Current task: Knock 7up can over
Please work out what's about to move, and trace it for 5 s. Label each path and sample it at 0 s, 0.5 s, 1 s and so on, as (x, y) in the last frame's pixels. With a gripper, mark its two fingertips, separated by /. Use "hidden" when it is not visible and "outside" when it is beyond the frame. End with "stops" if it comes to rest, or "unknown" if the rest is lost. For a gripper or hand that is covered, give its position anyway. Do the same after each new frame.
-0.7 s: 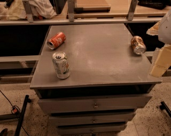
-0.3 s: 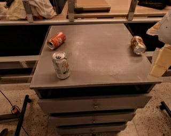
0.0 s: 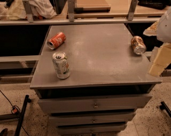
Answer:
silver-green 7up can: (61, 65) (61, 65) (61, 65) (61, 65) (61, 65) (61, 65) (61, 65) (61, 65) (62, 64) (64, 59) (69, 50)
robot gripper with yellow fingers: (149, 76)/(144, 33) (129, 76)/(124, 34) (105, 75)/(103, 34) (81, 75)/(84, 34) (64, 74)/(72, 37) (58, 73)/(68, 41) (55, 76)/(65, 47) (53, 77)/(62, 53) (54, 72)/(61, 56) (57, 64)/(63, 53) (63, 55)/(67, 42)

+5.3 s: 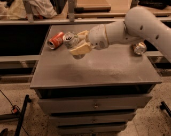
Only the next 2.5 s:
silver-green 7up can: (74, 45) (88, 50) (106, 58) (110, 57) stops
robot gripper with yellow fingers: (70, 52)/(72, 39) (84, 58)/(83, 44) (104, 66)/(100, 54) (108, 65)/(103, 53) stops

